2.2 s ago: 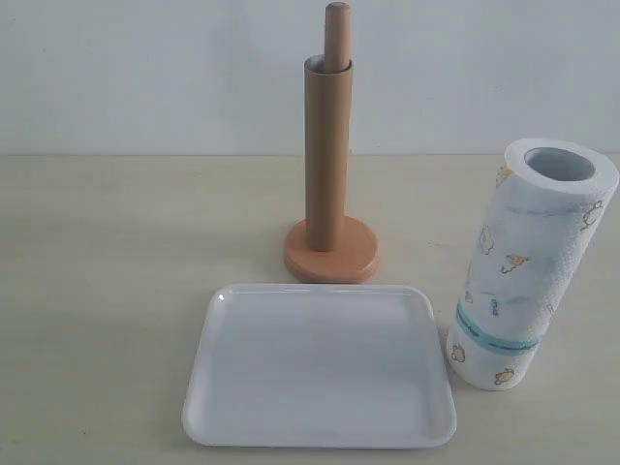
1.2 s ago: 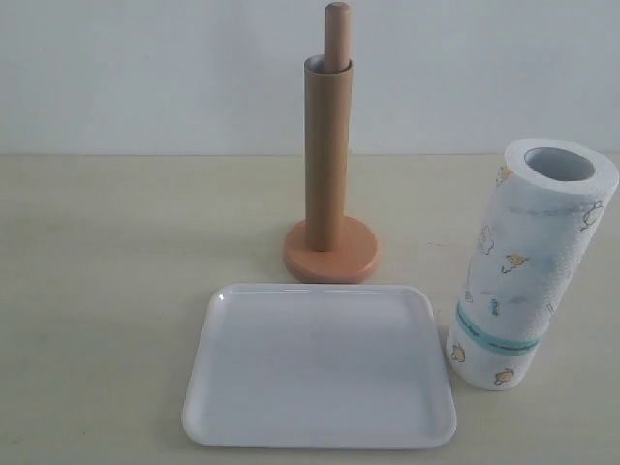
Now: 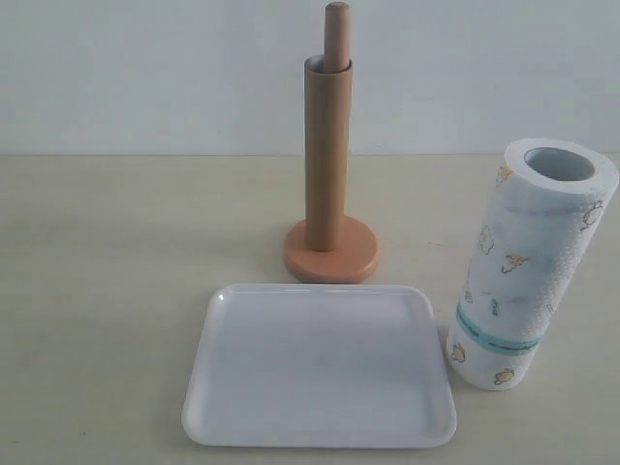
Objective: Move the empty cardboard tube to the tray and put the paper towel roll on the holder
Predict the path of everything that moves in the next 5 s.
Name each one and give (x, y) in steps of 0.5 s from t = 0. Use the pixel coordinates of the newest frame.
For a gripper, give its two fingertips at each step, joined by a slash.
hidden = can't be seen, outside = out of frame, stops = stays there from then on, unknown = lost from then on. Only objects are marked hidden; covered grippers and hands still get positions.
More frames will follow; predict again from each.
brown cardboard tube: (327, 153) (327, 153) (327, 153) (327, 153) (327, 153) (327, 153) (329, 152) (331, 152) (327, 91) (324, 21) hidden
robot's left gripper: outside (108, 50)/(112, 50) (191, 113)/(236, 129) (259, 116)/(302, 140) (269, 144)/(310, 170) (289, 136)/(334, 169) (307, 133)/(352, 167) (317, 150)/(346, 174) (311, 68)/(346, 91) outside outside

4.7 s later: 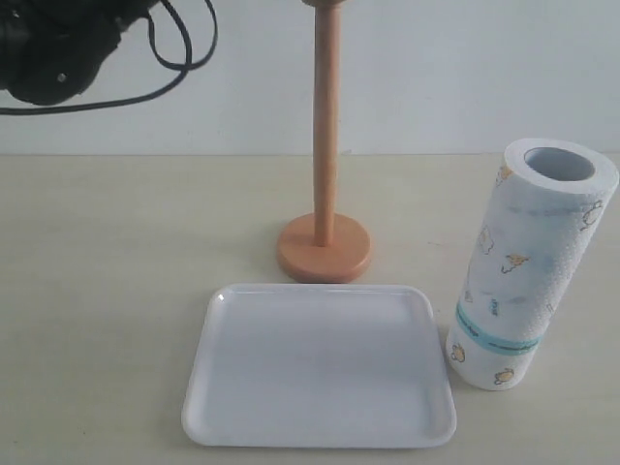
brown cardboard tube: (325, 1) hidden (175, 24) (268, 67) (304, 237) (314, 323) (317, 332) (320, 341) stops
robot's left gripper: outside outside outside (223, 31)/(257, 89) (311, 244)/(322, 305) (309, 305)/(305, 363) (323, 285)/(323, 342) (322, 311)/(321, 367) stops

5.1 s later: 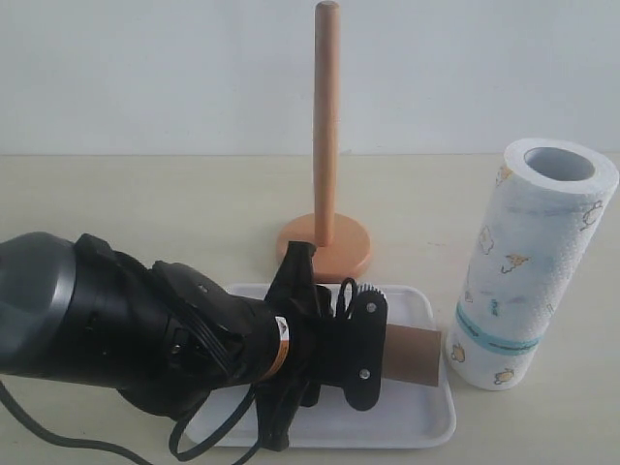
brown cardboard tube: (321, 342) (320, 349) (318, 351) (318, 349) (318, 321) stops
robot's left gripper: (326, 313)/(319, 368) (324, 322)/(315, 377) (322, 325)/(313, 380) (327, 314)/(312, 384) (312, 212)/(316, 293) (178, 199)/(183, 204) outside outside outside outside outside

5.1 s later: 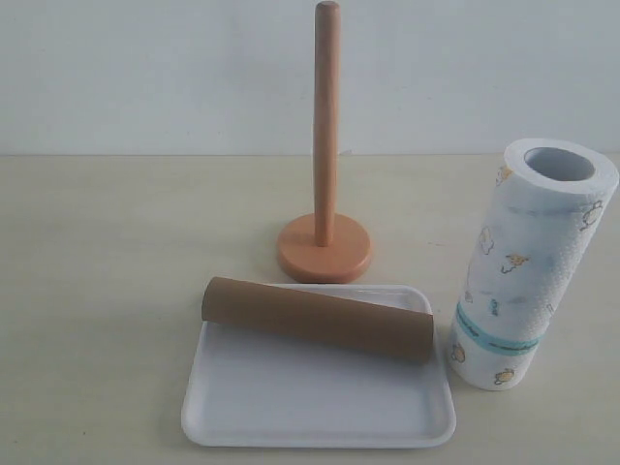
robot's right gripper: outside outside outside outside outside outside outside outside outside outside (582, 294)/(582, 294)

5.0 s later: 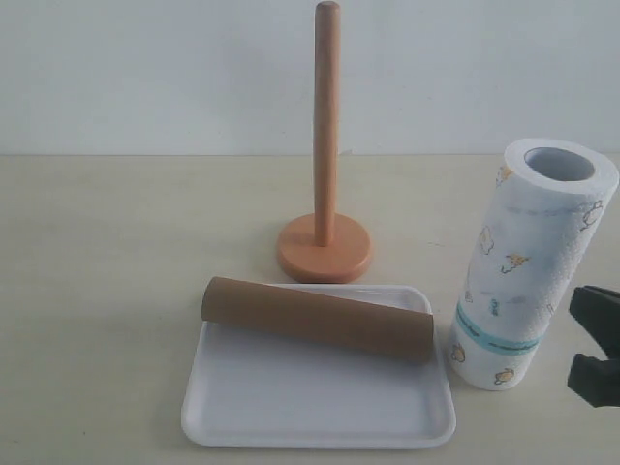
printed paper towel roll: (529, 260) (529, 260) (529, 260) (529, 260) (522, 255) (509, 165) (496, 75) (486, 10) hidden (320, 7) (321, 19)
robot's right gripper: (578, 298)/(578, 298) (523, 315)/(568, 310) (490, 300)/(589, 283) (467, 280)/(563, 263) (470, 274)/(542, 262) (475, 267)/(547, 258) (474, 113)/(556, 103) outside outside outside outside

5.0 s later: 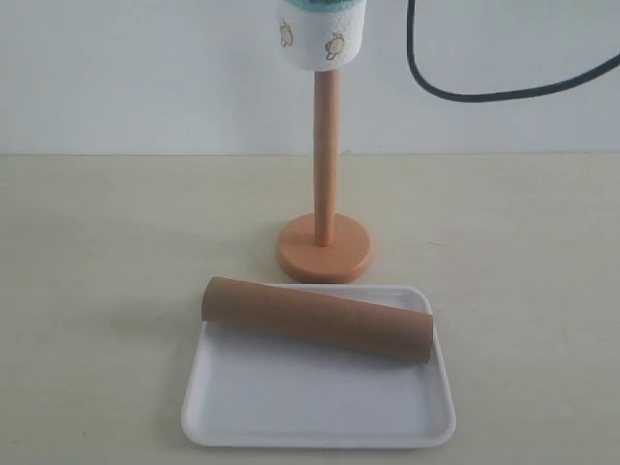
printed paper towel roll: (321, 19) (329, 50) (332, 86) (327, 133) (329, 157) (334, 163) stops
robot's right gripper: outside outside (291, 66)/(360, 52) (289, 148)/(349, 132) (291, 170)/(349, 153) (284, 179)/(359, 157) (275, 138)/(355, 121) (282, 70)/(376, 49) (338, 44)/(445, 5) (413, 159)/(523, 114) (433, 346)/(527, 290)

